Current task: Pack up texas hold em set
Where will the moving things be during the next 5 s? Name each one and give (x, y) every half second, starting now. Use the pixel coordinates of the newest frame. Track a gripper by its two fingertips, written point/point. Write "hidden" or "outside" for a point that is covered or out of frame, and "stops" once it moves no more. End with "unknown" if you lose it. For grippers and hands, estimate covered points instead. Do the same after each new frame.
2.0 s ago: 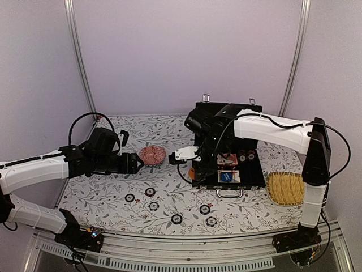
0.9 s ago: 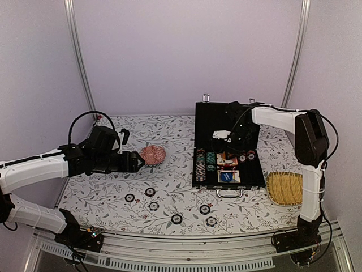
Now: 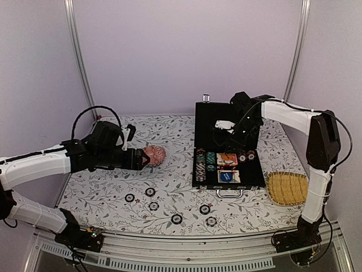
left gripper: (150, 160)/(149, 158) (167, 163)/(171, 156) (184, 180)/(189, 172) (199, 216)/(204, 210) (207, 224)/(215, 222) (208, 226)/(215, 225) (208, 226)/(214, 226) (198, 216)/(203, 214) (162, 217)/(167, 215) (154, 211)/(160, 209) (151, 211)/(157, 210)
right gripper: (226, 151)/(232, 148) (238, 162)/(242, 159) (246, 169)/(248, 165) (247, 169)/(249, 165) (247, 169)/(249, 165) (246, 169)/(248, 165) (246, 169)/(248, 165) (246, 170)/(248, 166) stops

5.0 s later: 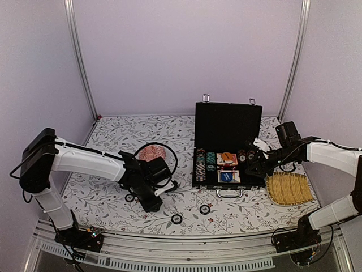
left gripper: (151, 211)/(157, 210) (152, 214)/(158, 212) (152, 214)/(158, 212) (152, 213)/(158, 211) (155, 211)/(161, 210) (156, 211)/(162, 210) (155, 211)/(161, 210) (154, 211)/(161, 210) (154, 211)/(160, 210) (162, 205)/(168, 204) (188, 192)/(193, 190)

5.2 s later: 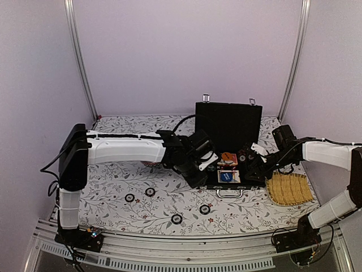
left gripper: (198, 187)/(203, 185) (197, 188)/(203, 185) (197, 186)/(203, 183) (197, 183)/(203, 180) (195, 180)/(201, 175) (197, 166)/(203, 158) (183, 180)/(186, 176) (171, 186)/(174, 182) (169, 185)/(171, 181) stops
right gripper: (244, 176)/(247, 172) (244, 176)/(247, 172) (244, 176)/(247, 172) (244, 176)/(247, 172) (244, 176)/(247, 172) (244, 176)/(247, 172) (221, 158)/(223, 155) (202, 173)/(204, 172) (197, 180)/(200, 179) stops

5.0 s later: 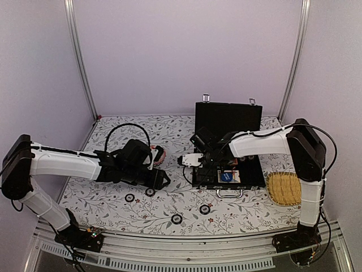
left gripper: (169, 185)/(170, 181) (170, 183)/(172, 180) (181, 180)/(183, 177) (195, 169)/(195, 164) (195, 165)/(194, 162) (192, 157)/(191, 155) (190, 161)/(189, 159) (190, 162)/(189, 160) (190, 163)/(189, 161) (192, 161)/(191, 159) (191, 161)/(192, 159)
right gripper: (199, 180)/(201, 180) (199, 173)/(201, 173) (199, 172)/(201, 171) (199, 172)/(201, 171) (199, 171)/(201, 171) (199, 170)/(201, 169) (198, 169)/(201, 169) (198, 169)/(201, 169) (199, 168)/(202, 167) (220, 156)/(223, 155) (237, 162)/(240, 159)

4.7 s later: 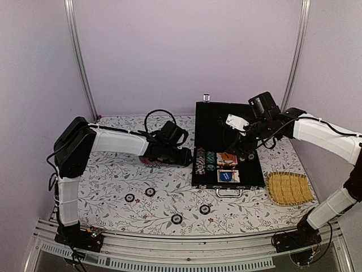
left gripper: (192, 160)/(192, 158) (190, 162)/(192, 160) (186, 169)/(189, 167) (182, 176)/(185, 174) (179, 183)/(182, 181) (180, 184)/(184, 182) (180, 183)/(184, 181) (179, 183)/(183, 182) (191, 178)/(195, 173) (196, 173)/(201, 166) (183, 171)/(187, 166)
right gripper: (228, 152)/(231, 150) (242, 168)/(245, 164) (244, 169)/(247, 165) (244, 170)/(247, 166) (245, 170)/(248, 166) (245, 172)/(248, 168) (245, 172)/(248, 168) (245, 172)/(248, 168) (246, 172)/(249, 168) (241, 170)/(243, 166) (225, 166)/(225, 161)

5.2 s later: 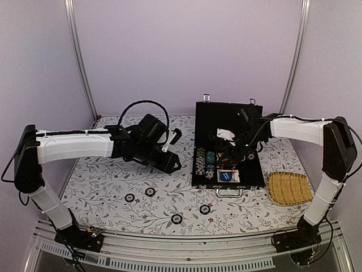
grey poker chip: (209, 175) (209, 175) (209, 176) (210, 178) hidden hidden hidden hidden hidden (200, 171) (200, 171)
left gripper: (178, 170)/(181, 166) (172, 172)/(175, 168) (171, 173)/(174, 169) (172, 175)/(175, 171) (173, 176)/(176, 173) (174, 176)/(176, 173) (174, 176)/(176, 173) (173, 177)/(175, 174) (172, 179)/(174, 175) stops
right gripper: (218, 164)/(218, 159) (213, 174)/(209, 169) (211, 181)/(206, 176) (213, 181)/(208, 177) (211, 181)/(207, 179) (207, 179)/(204, 177) (201, 175)/(199, 172) (199, 178)/(197, 175) (198, 176)/(195, 173) (200, 173)/(196, 170) (204, 172)/(197, 169)

